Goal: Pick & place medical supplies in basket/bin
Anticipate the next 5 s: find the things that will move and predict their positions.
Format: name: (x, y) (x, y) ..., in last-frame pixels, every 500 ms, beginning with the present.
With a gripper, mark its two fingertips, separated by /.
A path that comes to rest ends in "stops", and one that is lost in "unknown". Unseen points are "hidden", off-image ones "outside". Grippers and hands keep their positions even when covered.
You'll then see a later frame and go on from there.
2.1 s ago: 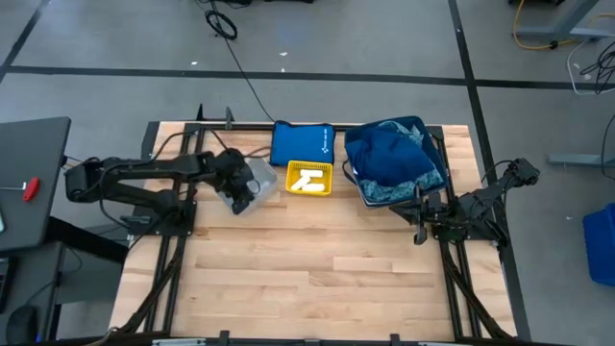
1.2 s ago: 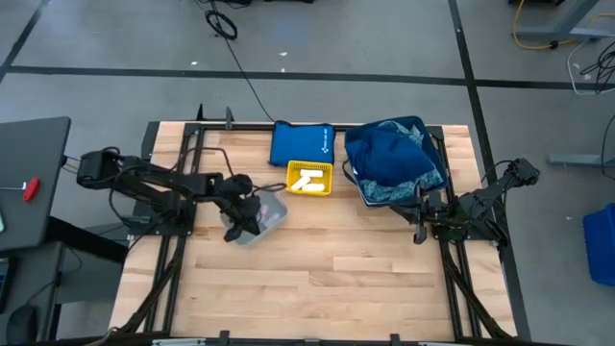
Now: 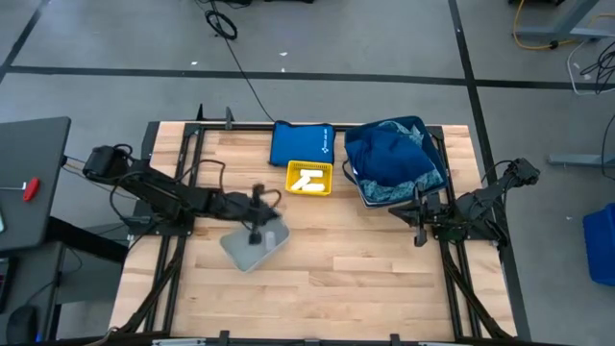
robot's left gripper: (282, 218)/(282, 218) (290, 200)/(290, 200) (262, 168)/(262, 168) (242, 145)/(242, 145) (246, 144)/(246, 144) (246, 138)/(246, 138) (243, 138)/(243, 138) (249, 145)/(249, 145) (249, 148)/(249, 148) stops
robot's right gripper: (389, 210)/(389, 210) (389, 211)/(389, 210) (389, 202)/(390, 202) (393, 189)/(393, 189) (394, 185)/(394, 185) (390, 193)/(390, 193) (387, 199)/(387, 199) (385, 206)/(385, 206) (386, 204)/(386, 204) (386, 201)/(386, 201) (385, 185)/(385, 185)

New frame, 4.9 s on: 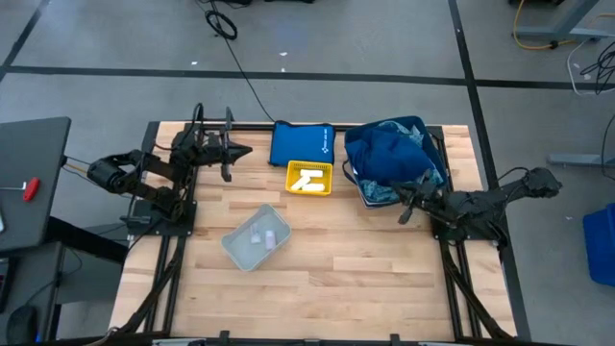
blue fabric bag: (395, 161) (393, 165) (388, 173) (383, 184) (379, 204) (368, 248) (381, 260) (370, 253) (360, 247) (355, 244) (355, 244)
robot's right gripper: (389, 182)/(389, 182) (376, 202)/(376, 202) (378, 210)/(378, 210) (396, 160)/(396, 160) (372, 213)/(372, 213) (374, 251)/(374, 251) (393, 274)/(393, 274) (357, 237)/(357, 237) (369, 169)/(369, 169) (383, 162)/(393, 156) (407, 158)/(421, 153)

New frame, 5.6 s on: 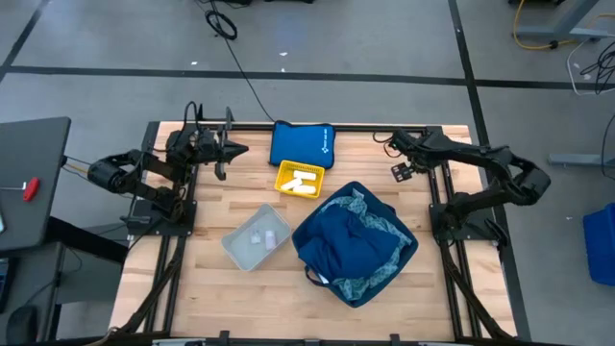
small white bottle: hidden hidden hidden hidden hidden (416, 159) (416, 161) (415, 163) (414, 165) hidden (390, 159)
robot's left gripper: (249, 148)/(249, 148) (249, 149)/(249, 149) (249, 153)/(249, 153) (248, 156)/(248, 156) (248, 161)/(248, 161) stops
robot's right gripper: (409, 172)/(427, 164) (408, 169)/(425, 161) (409, 169)/(426, 162) (409, 165)/(426, 158) (403, 175)/(417, 168) (406, 158)/(421, 150) (405, 162)/(419, 154) (407, 170)/(420, 162) (410, 176)/(421, 169) (418, 174)/(418, 174) (404, 167)/(404, 167)

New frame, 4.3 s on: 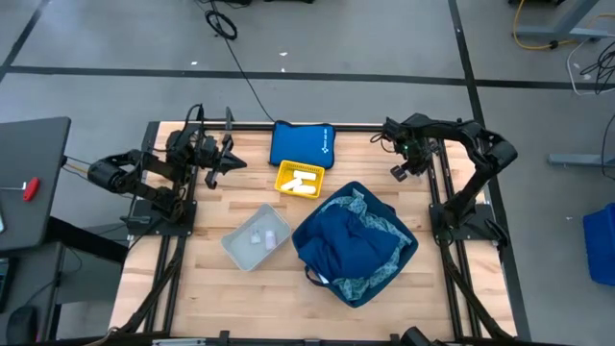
small white bottle: hidden hidden (390, 159) hidden hidden hidden (360, 152) (362, 152) (361, 152) (360, 153) hidden
robot's left gripper: (247, 164)/(247, 164) (247, 163)/(247, 163) (247, 163)/(247, 163) (252, 158)/(252, 158) (260, 144)/(260, 144) (252, 131)/(252, 132) (252, 133)/(252, 134) stops
robot's right gripper: (418, 176)/(420, 175) (408, 169)/(408, 169) (390, 163)/(395, 160) (364, 153)/(375, 148) (359, 156)/(370, 152) (353, 147)/(365, 142) (356, 146)/(369, 141) (358, 151)/(372, 147) (353, 150)/(366, 148) (353, 159)/(365, 156) (352, 162)/(358, 160)

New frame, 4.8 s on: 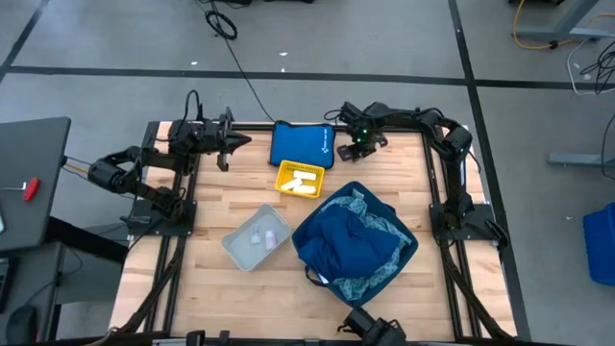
small white bottle: hidden (339, 137) (320, 116) (293, 133) (287, 141) (286, 144) (285, 146) (284, 147) (284, 146) (283, 148) (280, 150)
robot's left gripper: (251, 138)/(251, 138) (251, 138)/(251, 138) (251, 138)/(251, 139) (251, 138)/(251, 139) (263, 145)/(261, 153) (281, 133)/(276, 156) (289, 137)/(285, 158) (292, 140)/(292, 152) (293, 142)/(292, 152) (292, 143)/(291, 153) (289, 146)/(287, 155)
robot's right gripper: (354, 160)/(360, 158) (348, 154)/(354, 151) (328, 121)/(333, 116) (290, 135)/(291, 128) (283, 151)/(284, 143) (283, 153)/(283, 145) (282, 155)/(282, 146) (282, 155)/(282, 147) (282, 155)/(282, 147) (286, 163)/(288, 141) (291, 166)/(292, 156)

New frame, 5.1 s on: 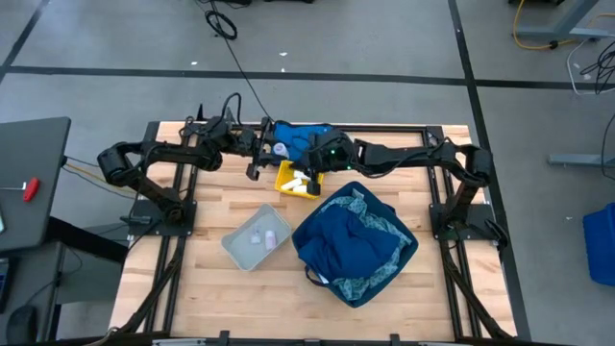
small white bottle: (280, 150) (280, 151) (281, 152) (281, 151) (282, 151) (281, 152) (279, 160) (277, 168) (272, 188) (266, 212) (269, 223)
robot's left gripper: (289, 146)/(287, 156) (290, 148)/(287, 157) (290, 149)/(287, 158) (290, 148)/(288, 158) (290, 149)/(288, 158) (290, 149)/(288, 158) (291, 149)/(288, 158) (286, 162)/(284, 170) (277, 189)/(276, 197) (269, 215)/(266, 223) (271, 226)/(268, 233)
robot's right gripper: (290, 166)/(290, 163) (302, 164)/(302, 163) (357, 179)/(357, 179) (367, 198)/(367, 198) (378, 198)/(378, 198) (387, 198)/(387, 198) stops

